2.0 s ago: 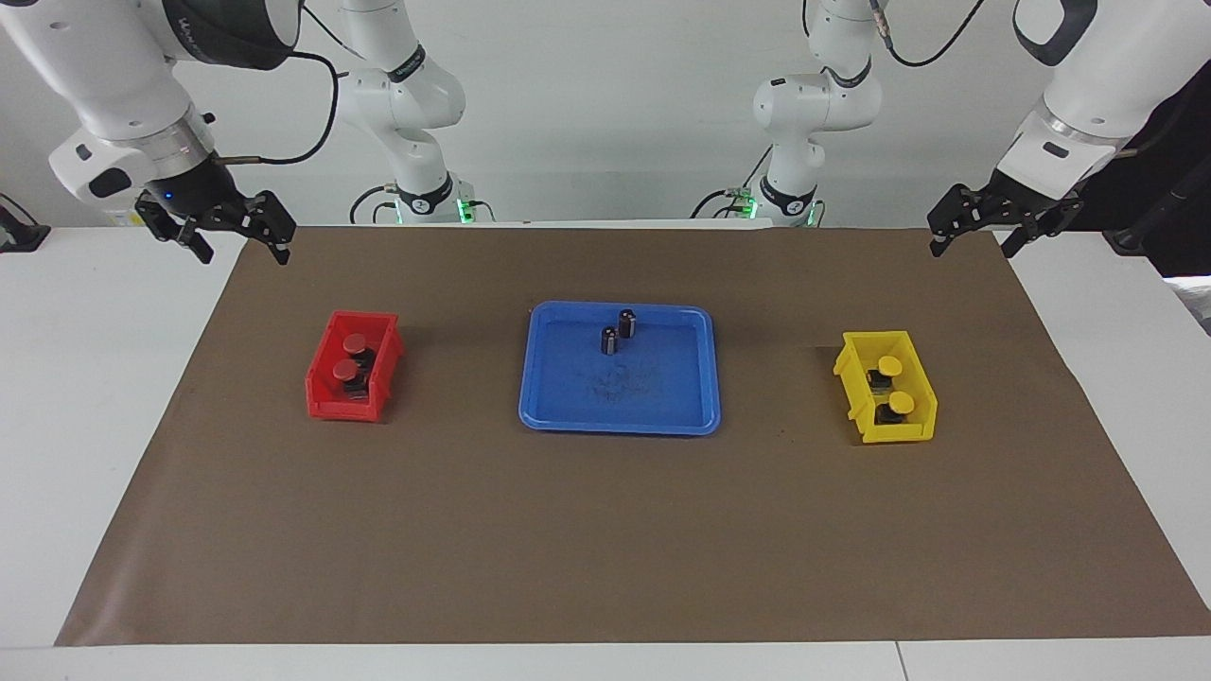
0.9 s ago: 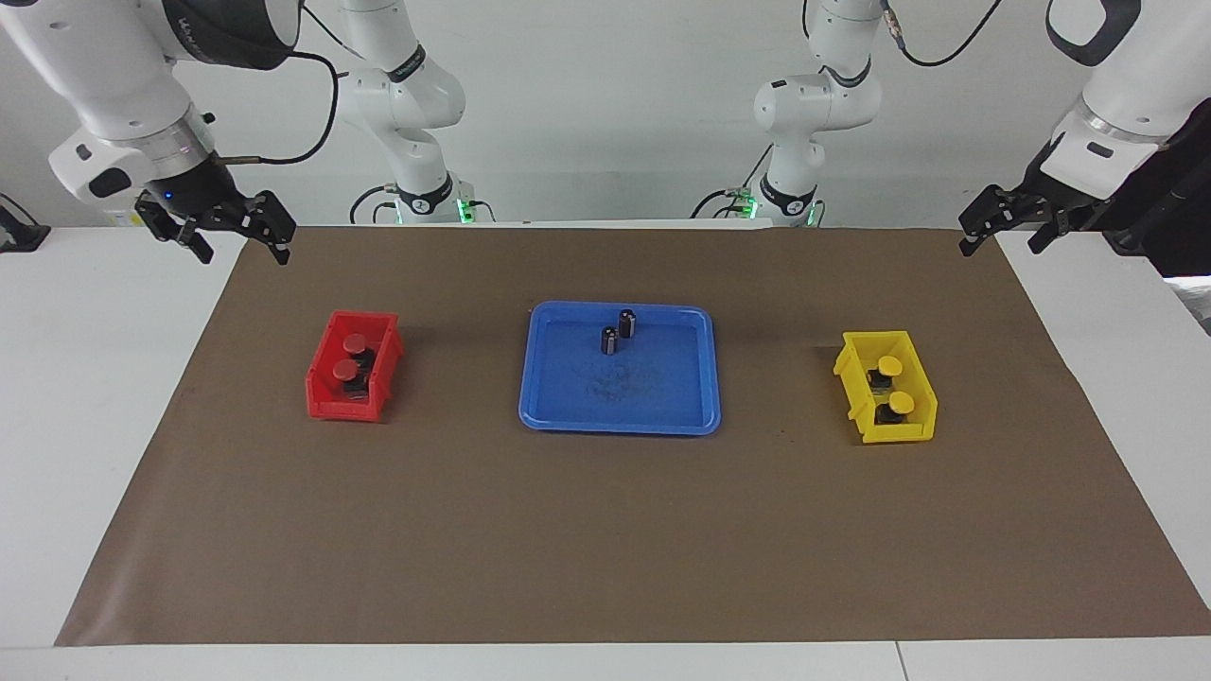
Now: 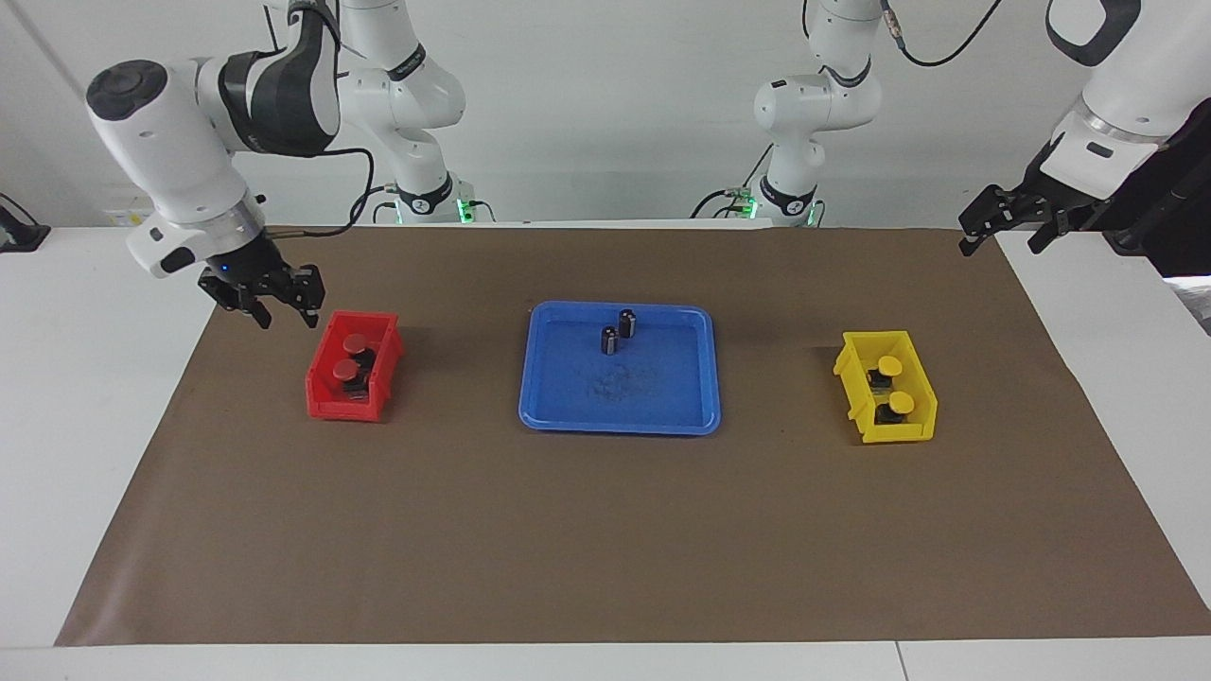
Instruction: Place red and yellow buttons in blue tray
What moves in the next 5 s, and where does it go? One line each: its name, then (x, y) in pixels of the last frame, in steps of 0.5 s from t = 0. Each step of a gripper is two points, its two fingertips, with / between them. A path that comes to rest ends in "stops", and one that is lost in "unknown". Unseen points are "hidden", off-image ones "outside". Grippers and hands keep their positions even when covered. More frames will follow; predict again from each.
red push button: (350, 376) (350, 376) (350, 376) (350, 376) (350, 376) (350, 376) (346, 372) (321, 349) (464, 354) (590, 371) (613, 380)
robot's left gripper: (970, 250)/(1034, 246) (970, 250)/(1034, 246) (961, 250)/(1027, 247) (948, 250)/(1014, 249) (945, 252)/(1011, 252) (942, 250)/(1008, 249) (941, 251)/(1006, 250) (937, 265)/(1003, 264) (889, 333)/(943, 333) (882, 381)/(920, 380) (885, 403)/(922, 402)
robot's right gripper: (270, 327)/(314, 327) (300, 368)/(336, 367) (322, 378)/(356, 376) (327, 379)/(360, 375) (327, 378)/(360, 375) (328, 379)/(360, 376) (333, 379)/(357, 376) (300, 349)/(327, 345) (422, 347)/(452, 348) (583, 370)/(608, 373) (601, 379)/(624, 383)

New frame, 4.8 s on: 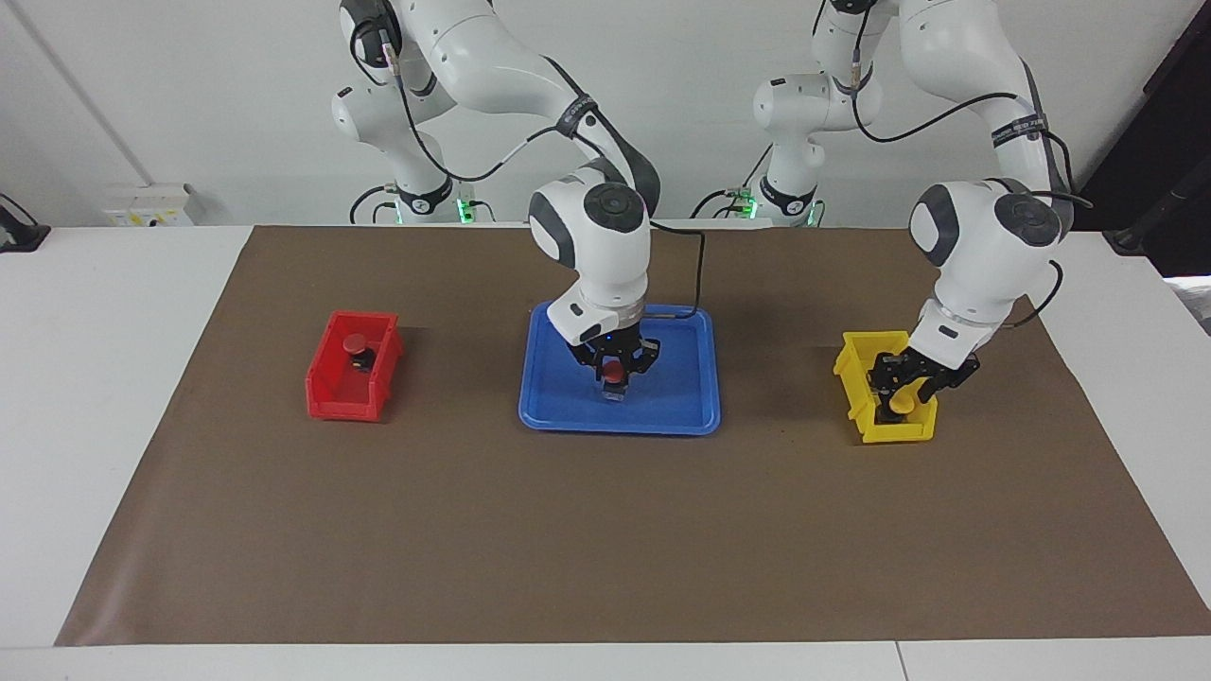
red push button: (358, 350) (358, 350) (358, 350) (358, 350) (358, 350) (358, 350) (358, 350) (358, 350) (356, 348) (369, 341) (515, 362)
yellow push button: (895, 409) (895, 409) (895, 409) (904, 398) (859, 368) (727, 365) (663, 382) (652, 381) stops
robot's left gripper: (886, 400)/(923, 398) (885, 406)/(920, 404) (887, 409)/(922, 406) (890, 409)/(913, 407) (899, 351)/(926, 349) (682, 368)/(705, 365) (656, 384)/(677, 380) (639, 381)/(671, 376) (726, 345)/(779, 331) (887, 326)/(945, 324) (893, 372)/(930, 369)
robot's right gripper: (600, 378)/(624, 382) (598, 376)/(624, 380) (489, 356)/(534, 360) (336, 337)/(380, 336) (327, 342)/(367, 342) (333, 349)/(372, 348) (330, 353)/(368, 351) (336, 351)/(371, 350) (343, 351)/(366, 350) (333, 330)/(361, 329) (512, 361)/(538, 363)

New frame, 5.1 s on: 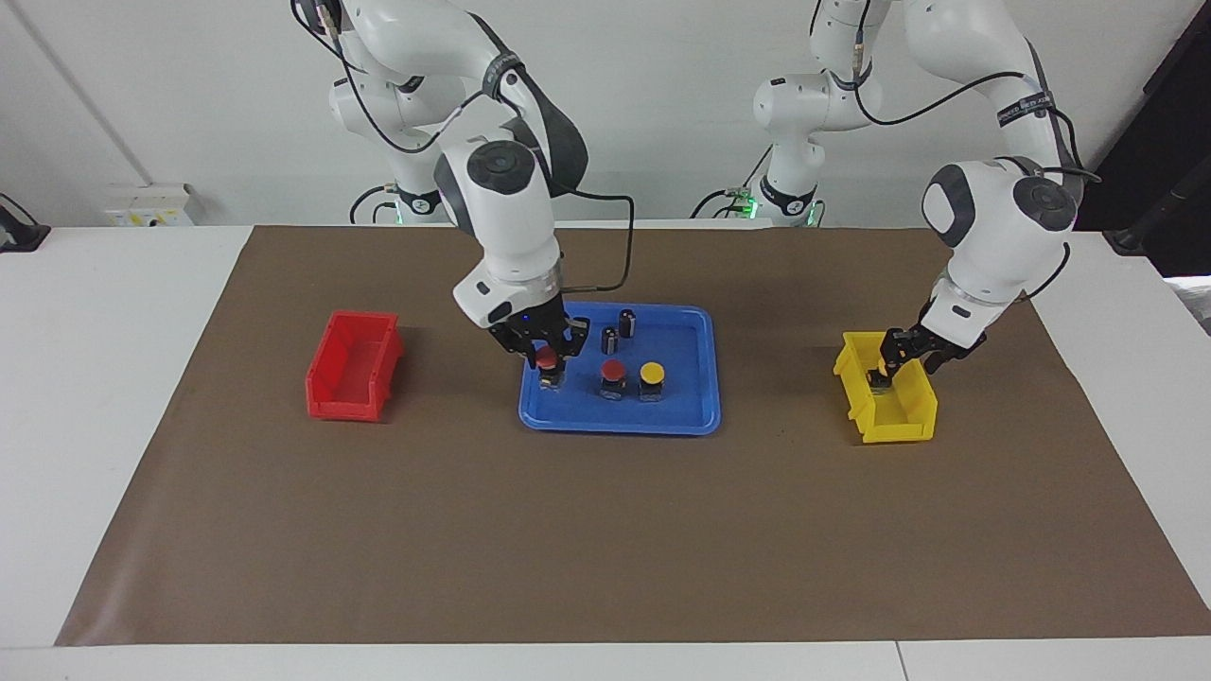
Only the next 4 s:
yellow push button: (884, 373) (884, 373) (882, 370) (850, 346) (755, 358) (683, 369) stops
robot's left gripper: (892, 373)/(929, 369) (879, 368)/(915, 365) (882, 373)/(904, 371) (830, 339)/(854, 338) (694, 352)/(717, 351) (675, 371)/(698, 369) (675, 358)/(719, 354) (779, 308)/(839, 308) (903, 271)/(966, 270)
robot's right gripper: (533, 365)/(558, 367) (539, 382)/(562, 384) (524, 380)/(563, 383) (349, 320)/(414, 333) (209, 259)/(280, 267) (169, 240)/(240, 248) stops

